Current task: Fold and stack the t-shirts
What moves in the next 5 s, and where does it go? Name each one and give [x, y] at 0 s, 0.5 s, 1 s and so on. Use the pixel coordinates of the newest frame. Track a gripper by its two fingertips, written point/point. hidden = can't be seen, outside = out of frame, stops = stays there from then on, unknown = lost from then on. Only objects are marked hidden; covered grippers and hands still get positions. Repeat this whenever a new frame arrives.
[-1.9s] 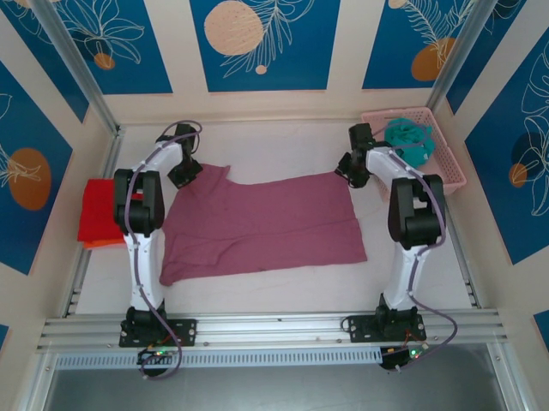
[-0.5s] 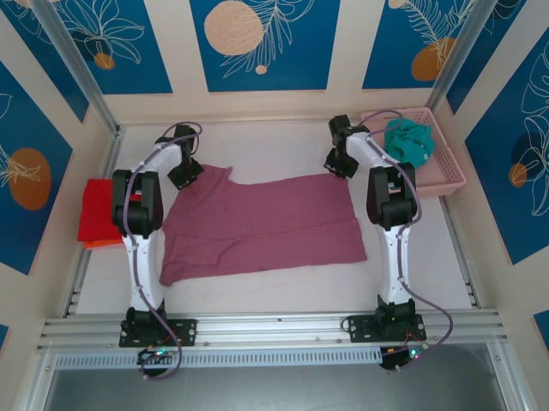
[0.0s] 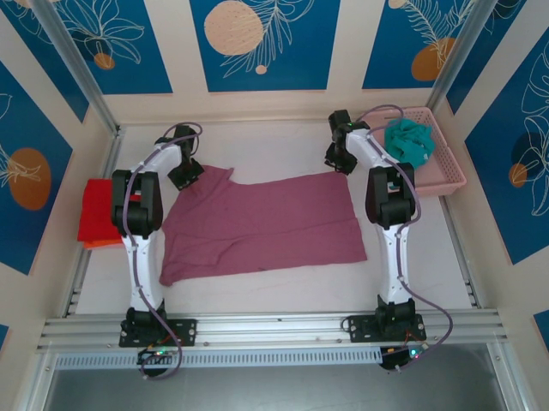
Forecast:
mauve t-shirt: [260, 224] [260, 224] [260, 224] [261, 222] [263, 223] [264, 229] [264, 239] [263, 242] stops
robot's left gripper: [191, 184]/[191, 184] [191, 185]/[191, 185] [191, 185]/[191, 185] [188, 173]/[188, 173] [182, 176]/[182, 176] [179, 193]/[179, 193] [174, 212]/[174, 212] [171, 223]/[171, 223] [169, 226]/[169, 226] [171, 242]/[171, 242] [170, 241]/[170, 241]
robot's right gripper: [333, 166]/[342, 171] [333, 169]/[341, 172] [337, 171]/[337, 172] [343, 160]/[343, 160] [349, 172]/[350, 172] [355, 194]/[355, 194] [359, 209]/[360, 209] [360, 210]/[361, 210] [361, 217]/[361, 217] [359, 228]/[360, 229] [359, 222]/[359, 222]

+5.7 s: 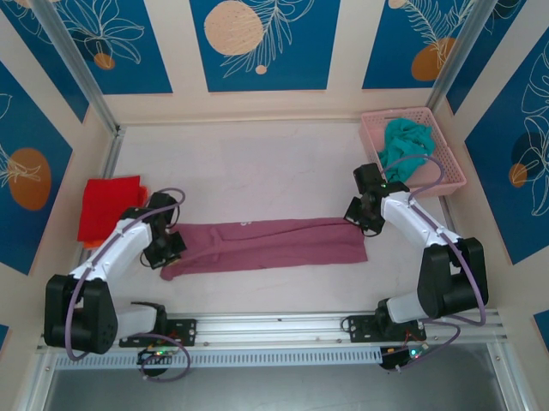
mauve t-shirt: [263, 246] [263, 246] [263, 246] [265, 242] [269, 225] [261, 221] [255, 223] [255, 223] [255, 223] [271, 219] [282, 213]
robot's left gripper: [174, 260]/[174, 260] [168, 265]/[178, 260] [176, 246]/[190, 239] [192, 249]/[196, 247] [208, 193]/[215, 190] [215, 170]/[226, 166] [213, 162]/[230, 155] [182, 193]/[209, 180] [175, 225]/[202, 209] [177, 220]/[204, 205] [204, 220]/[232, 210]
robot's right gripper: [358, 223]/[359, 223] [351, 227]/[366, 235] [318, 228]/[334, 233] [303, 235]/[316, 238] [303, 233]/[316, 236] [270, 248]/[283, 250] [262, 218]/[281, 220] [249, 174]/[263, 175] [224, 166]/[235, 169] [251, 161]/[263, 166] [288, 148]/[300, 155]

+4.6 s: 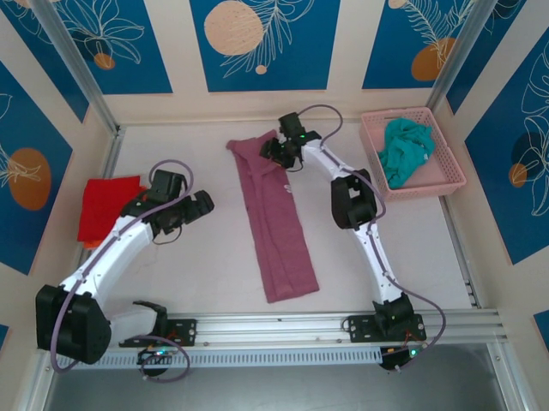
mauve t-shirt: [275, 218] [284, 212] [286, 211] [286, 211] [286, 211] [281, 210] stops
robot's left gripper: [180, 219]/[207, 205] [209, 219]/[236, 210] [233, 219]/[262, 215] [272, 251]/[292, 258] [270, 264]/[287, 269] [254, 264]/[271, 267] [238, 262]/[256, 262] [246, 259]/[267, 259] [202, 249]/[229, 237] [193, 246]/[219, 231] [192, 249]/[219, 234]
robot's right gripper: [263, 156]/[275, 162] [289, 146]/[302, 153] [304, 160]/[322, 162] [331, 191]/[350, 195] [332, 199]/[350, 202] [331, 200]/[349, 204] [328, 201]/[346, 205] [311, 212]/[330, 212] [279, 262]/[291, 243] [272, 292]/[273, 272] [269, 283]/[269, 276]

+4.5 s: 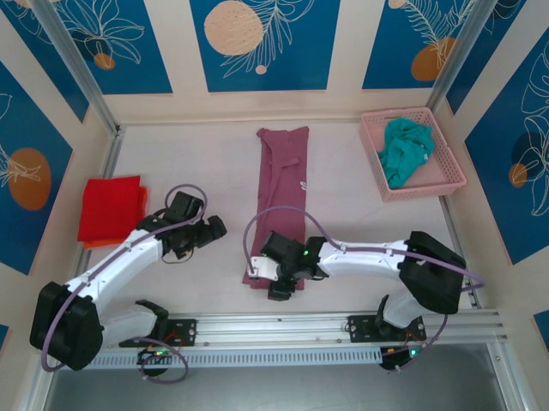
mauve t-shirt: [280, 211] [279, 211] [280, 215] [281, 209] [281, 200] [281, 196] stops
robot's left gripper: [193, 245]/[219, 231] [192, 249]/[219, 234] [193, 249]/[220, 234] [198, 246]/[225, 234] [199, 244]/[226, 231] [200, 243]/[226, 230] [200, 242]/[227, 229] [201, 241]/[228, 228] [206, 238]/[233, 226] [269, 204]/[281, 202] [266, 220]/[271, 219]
robot's right gripper: [272, 292]/[273, 272] [269, 284]/[269, 276] [276, 288]/[276, 287] [278, 253]/[278, 253] [279, 222]/[279, 221] [280, 207]/[281, 206] [278, 202]/[278, 202] [281, 204]/[282, 204] [283, 200]/[290, 182] [311, 202]/[325, 203] [306, 205]/[309, 206]

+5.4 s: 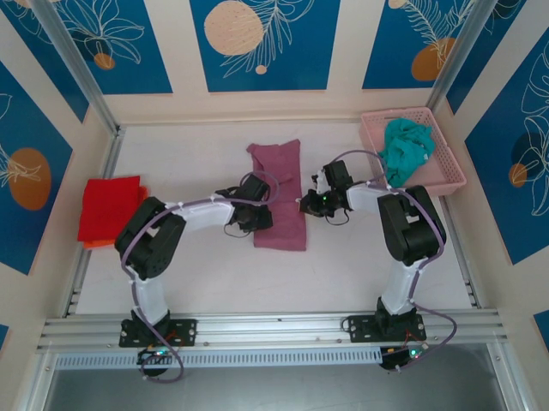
mauve t-shirt: [278, 197] [275, 220] [274, 221] [274, 221] [274, 222] [275, 230] [275, 236] stops
robot's left gripper: [264, 226]/[269, 225] [262, 250]/[269, 248] [220, 226]/[246, 215] [198, 231]/[225, 218] [196, 237]/[223, 225] [198, 238]/[224, 225] [222, 229]/[241, 217] [243, 210]/[249, 205] [244, 209]/[251, 204] [245, 206]/[252, 202] [251, 207]/[254, 205]
robot's right gripper: [300, 209]/[302, 210] [301, 225]/[305, 226] [287, 235]/[299, 220] [273, 287]/[273, 271] [273, 284]/[272, 270] [275, 277]/[275, 276] [278, 285]/[278, 285] stops

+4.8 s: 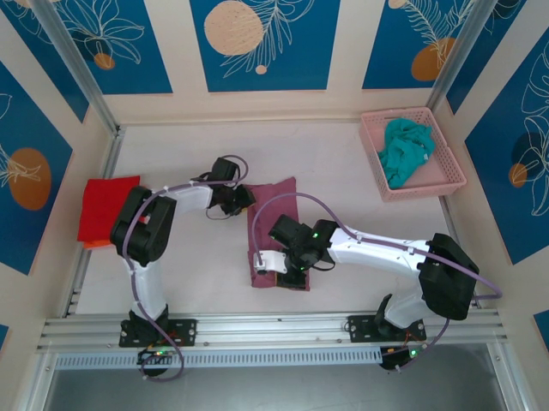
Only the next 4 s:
mauve t-shirt: [275, 235] [276, 234] [277, 226] [277, 218] [276, 214] [278, 211] stops
robot's left gripper: [249, 207]/[254, 203] [254, 206]/[254, 206] [256, 208]/[256, 208] [256, 207]/[256, 207] [257, 208]/[257, 208] [257, 208]/[257, 208] [257, 208]/[257, 207] [243, 213]/[249, 209] [240, 198]/[251, 192]
robot's right gripper: [279, 283]/[279, 282] [279, 282]/[279, 281] [278, 254]/[278, 254] [277, 210]/[277, 209] [276, 192]/[276, 192] [273, 188]/[273, 187] [269, 189]/[272, 181] [279, 172]/[291, 160] [283, 181]/[292, 178]

